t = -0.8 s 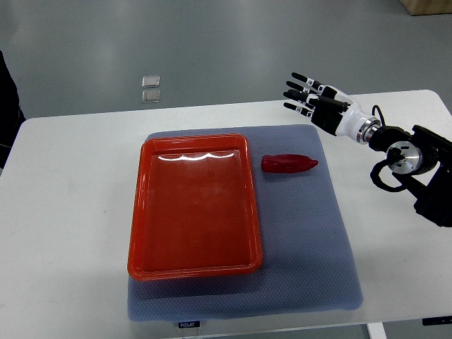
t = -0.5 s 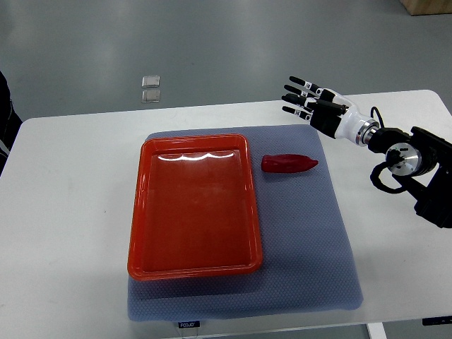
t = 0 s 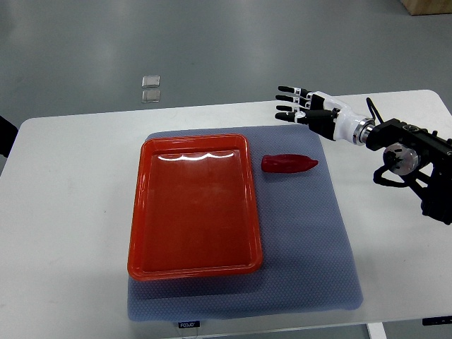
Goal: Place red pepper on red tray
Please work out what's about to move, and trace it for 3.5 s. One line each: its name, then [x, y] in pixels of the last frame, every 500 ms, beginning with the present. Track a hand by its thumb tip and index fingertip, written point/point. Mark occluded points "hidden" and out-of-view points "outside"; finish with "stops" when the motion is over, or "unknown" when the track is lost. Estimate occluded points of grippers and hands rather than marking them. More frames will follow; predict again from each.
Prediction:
red pepper: [289, 163] [289, 163] [289, 163] [289, 163] [287, 161] [251, 150] [204, 185] [196, 197]
black and white robot hand: [297, 119]/[278, 88] [279, 149]/[268, 112] [289, 164]/[271, 137] [289, 171]/[269, 149] [286, 168]/[269, 151] [254, 156]/[238, 141] [208, 190]/[191, 179] [204, 193]/[177, 158]

